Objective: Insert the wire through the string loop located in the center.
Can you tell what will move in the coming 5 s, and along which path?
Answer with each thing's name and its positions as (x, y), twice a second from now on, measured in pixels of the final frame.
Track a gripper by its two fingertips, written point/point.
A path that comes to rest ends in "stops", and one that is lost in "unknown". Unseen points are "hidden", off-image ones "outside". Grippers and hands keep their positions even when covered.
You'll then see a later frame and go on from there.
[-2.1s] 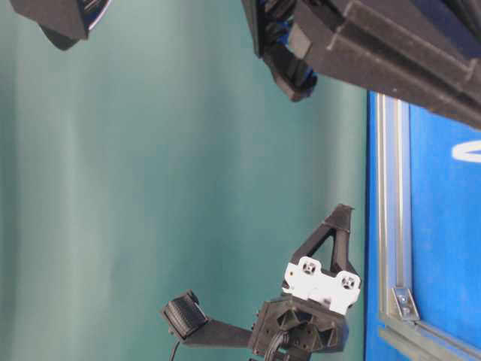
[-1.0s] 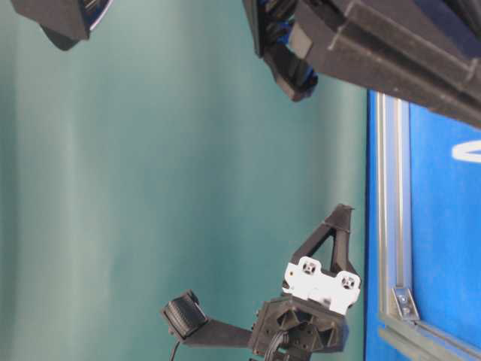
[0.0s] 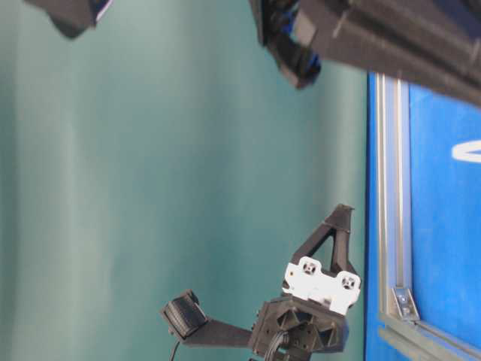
black USB cable: hidden hidden hidden (467, 62) (457, 76) (457, 77) (457, 77) (457, 77) (457, 77) (457, 77) (463, 84)
right gripper: outside outside outside (449, 7)/(457, 2) (442, 25)/(452, 17) (442, 25)/(452, 17) (442, 25)/(452, 17) (442, 25)/(452, 17) (442, 25)/(452, 17) (442, 25)/(452, 17) (447, 31)/(457, 24)

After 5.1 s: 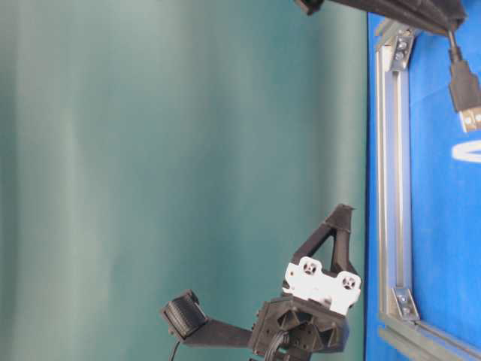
black USB cable: (464, 86) (476, 153) (475, 167) stops
left gripper: (343, 205)/(349, 207) (343, 205)/(349, 207) (343, 205)/(350, 207) (364, 206)/(371, 209) (406, 215)/(416, 219) (446, 226)/(457, 231) (445, 225)/(461, 232) (440, 217)/(476, 233) (463, 220)/(479, 241) (468, 219)/(479, 239) (472, 218)/(479, 238)
right gripper: (448, 32)/(458, 25) (469, 111)/(478, 104) (467, 147)/(479, 139) stops

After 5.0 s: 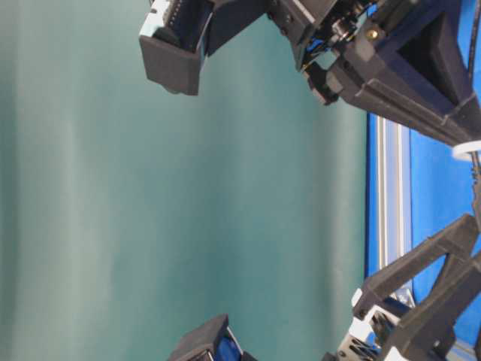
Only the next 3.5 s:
left gripper: (472, 218)/(479, 238) (472, 218)/(479, 238) (472, 218)/(479, 238) (473, 218)/(479, 238) (473, 218)/(479, 238) (479, 218)/(479, 224) (479, 217)/(479, 222) (479, 226)/(479, 231)
right gripper: (467, 147)/(479, 139) (467, 147)/(479, 139) (467, 147)/(479, 139) (467, 147)/(479, 139) (467, 147)/(479, 139) (469, 147)/(479, 138) (463, 147)/(479, 125) (450, 153)/(479, 115)

